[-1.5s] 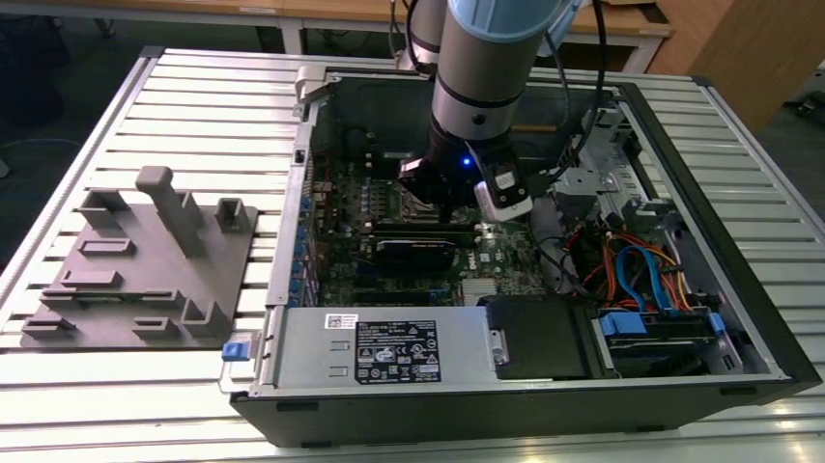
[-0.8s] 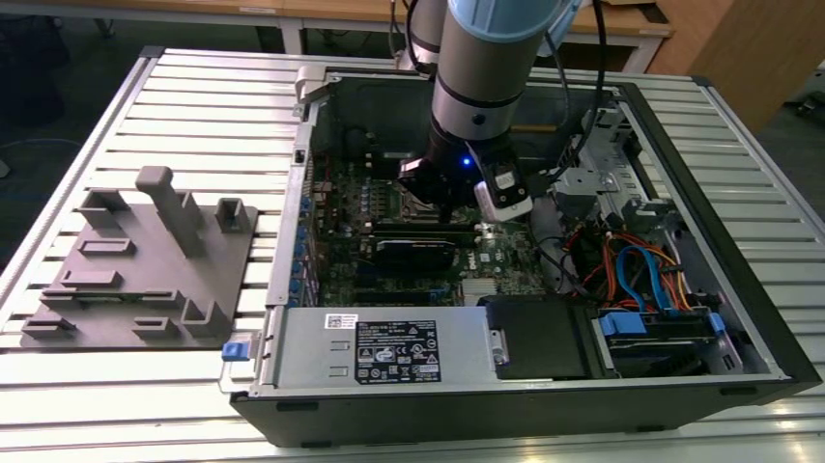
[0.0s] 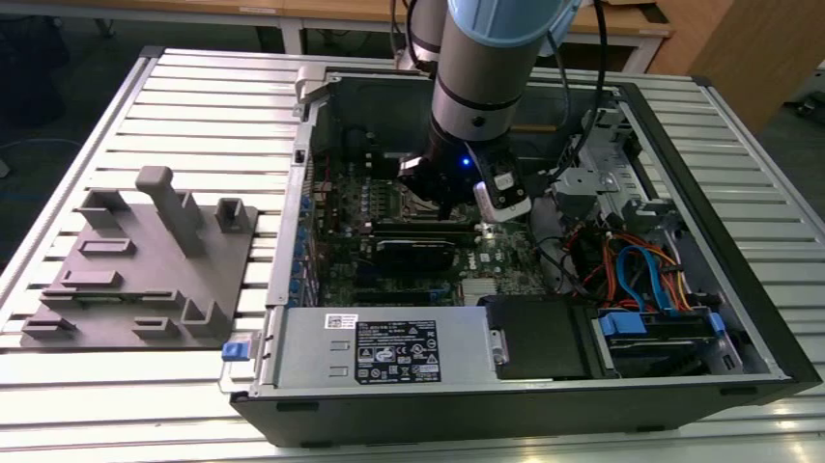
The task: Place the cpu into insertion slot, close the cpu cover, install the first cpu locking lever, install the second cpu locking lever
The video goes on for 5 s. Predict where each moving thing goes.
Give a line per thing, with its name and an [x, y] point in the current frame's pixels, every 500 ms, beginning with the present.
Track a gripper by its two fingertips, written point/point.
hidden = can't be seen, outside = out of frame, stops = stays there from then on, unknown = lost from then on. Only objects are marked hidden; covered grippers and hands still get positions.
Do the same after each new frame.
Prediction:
gripper: [441, 221]/[441, 221] [440, 221]/[440, 221] [438, 221]/[438, 221] [438, 221]/[437, 221] [438, 221]/[437, 221] [437, 220]/[436, 220] [434, 219]/[434, 219] [428, 219]/[428, 219] [425, 218]/[425, 218] stops

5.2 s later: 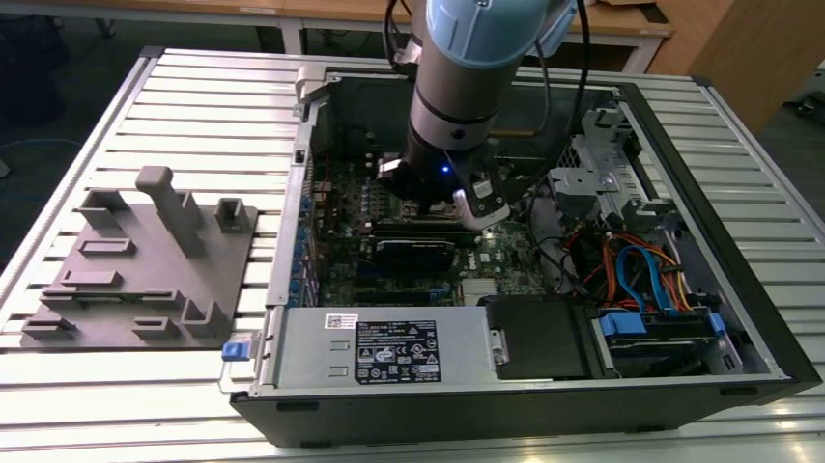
gripper: [421, 217]/[421, 217] [415, 219]/[415, 218] [412, 221]/[412, 221] [412, 222]/[412, 222] [412, 222]/[412, 222] [412, 222]/[412, 222] [411, 222]/[411, 222] [410, 223]/[409, 223] stops

